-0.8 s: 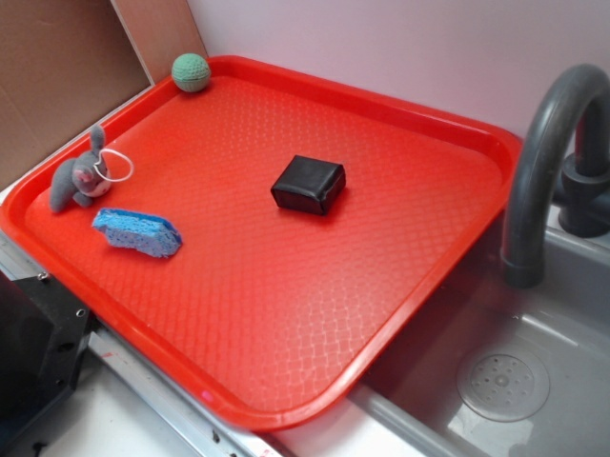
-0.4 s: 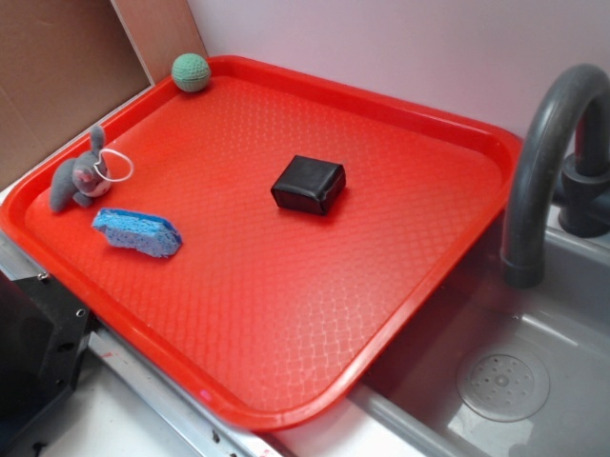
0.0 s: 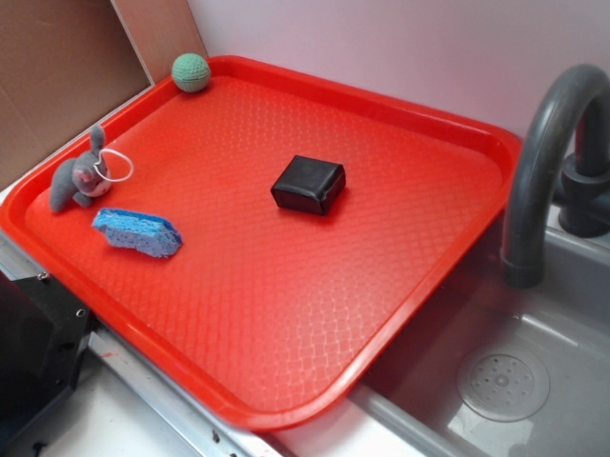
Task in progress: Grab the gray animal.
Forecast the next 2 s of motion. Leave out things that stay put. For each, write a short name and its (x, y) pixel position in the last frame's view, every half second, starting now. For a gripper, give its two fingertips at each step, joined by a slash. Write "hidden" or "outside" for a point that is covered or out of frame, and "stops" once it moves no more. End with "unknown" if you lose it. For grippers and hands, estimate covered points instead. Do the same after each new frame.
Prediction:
robot's right gripper: outside (40, 70)/(17, 116) (89, 127)/(65, 173) (84, 153)/(61, 198) (87, 167)/(68, 210)

